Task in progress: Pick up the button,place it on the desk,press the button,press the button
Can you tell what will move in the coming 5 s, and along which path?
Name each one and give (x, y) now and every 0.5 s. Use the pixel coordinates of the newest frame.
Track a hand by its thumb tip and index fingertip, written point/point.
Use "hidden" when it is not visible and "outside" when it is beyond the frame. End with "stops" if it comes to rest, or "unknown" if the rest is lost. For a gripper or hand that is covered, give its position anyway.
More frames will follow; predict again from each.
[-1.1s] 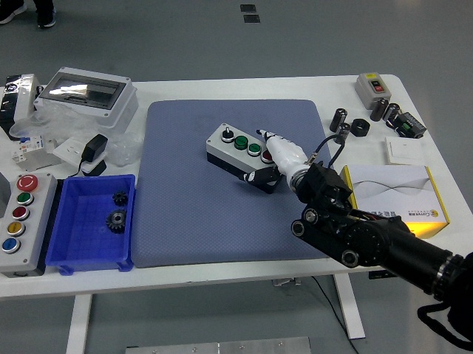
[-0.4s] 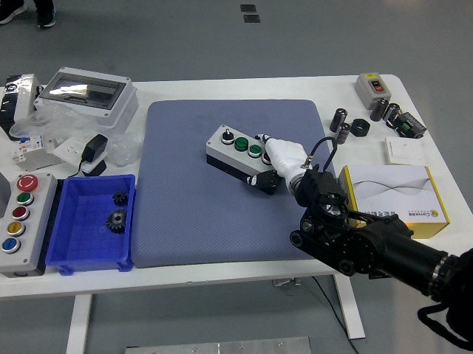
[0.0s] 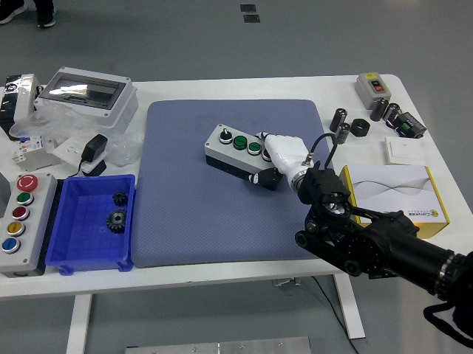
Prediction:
grey push-button control box: (243, 157) (234, 164) (254, 201) (256, 203) (258, 201) stops
five-fingered robot hand: (247, 178)/(256, 135) (243, 187)/(244, 139) (266, 221)/(253, 175) (269, 222)/(254, 176) (273, 217)/(255, 173) (272, 200)/(256, 168) (278, 187)/(262, 154) (296, 180)/(278, 152) (309, 191)/(289, 178) (303, 186)/(288, 184) (298, 185)/(284, 182)

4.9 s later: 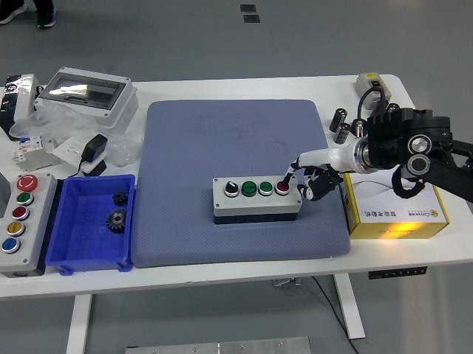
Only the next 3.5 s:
five-fingered robot hand: (298, 187)/(285, 184) (298, 178)/(280, 174) (278, 117)/(261, 100) (306, 105)/(299, 89) (333, 113)/(322, 107) (363, 104)/(336, 106) (381, 97)/(347, 101) (388, 94)/(354, 98)

